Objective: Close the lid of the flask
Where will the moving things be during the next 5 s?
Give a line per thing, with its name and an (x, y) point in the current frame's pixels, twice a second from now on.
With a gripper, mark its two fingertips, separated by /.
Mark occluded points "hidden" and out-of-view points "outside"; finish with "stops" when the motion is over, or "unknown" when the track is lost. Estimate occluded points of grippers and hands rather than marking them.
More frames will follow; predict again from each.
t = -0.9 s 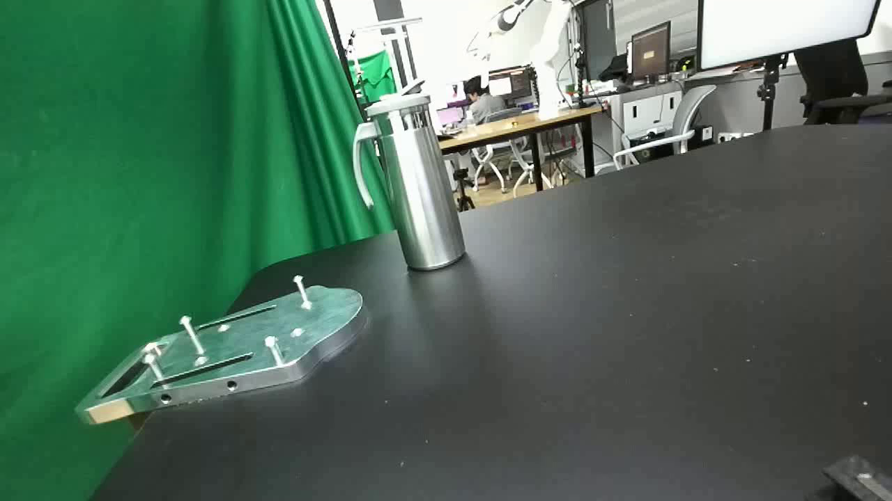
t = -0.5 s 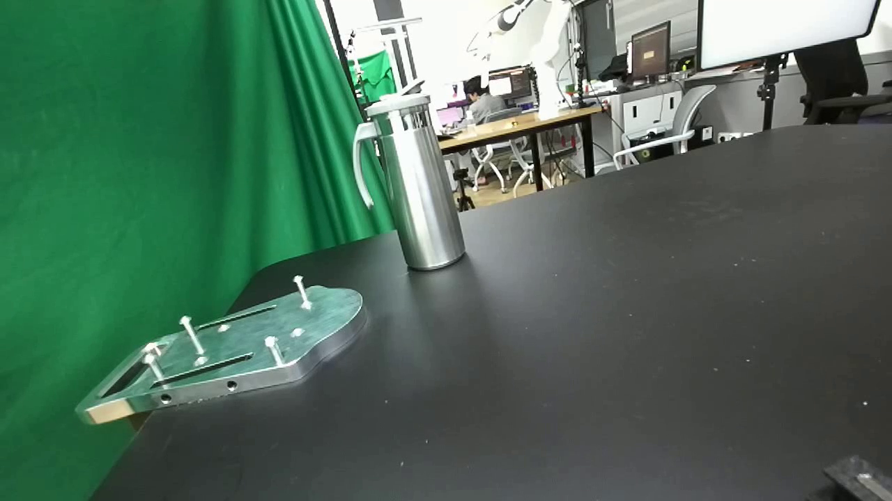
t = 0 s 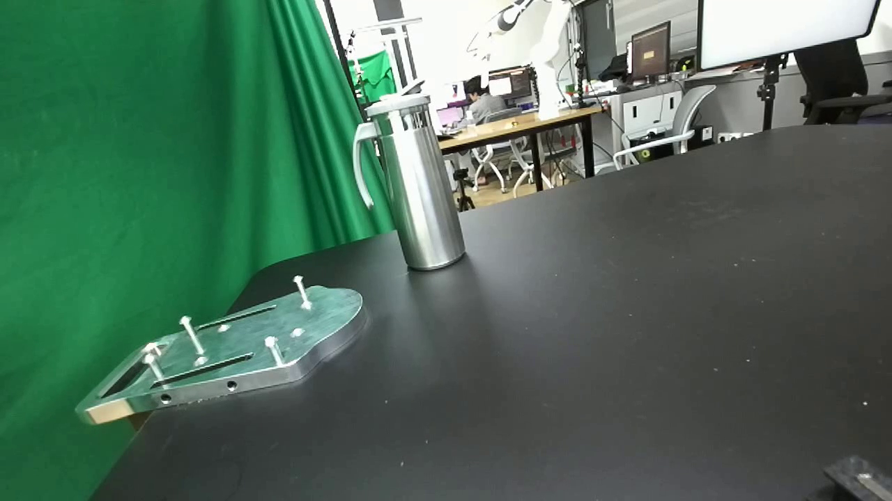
black robot gripper: outside outside outside outside outside (418, 13)/(426, 11) (420, 30)/(428, 28) (422, 56)/(430, 54) (424, 82)/(433, 79) (416, 74)/(426, 71) outside

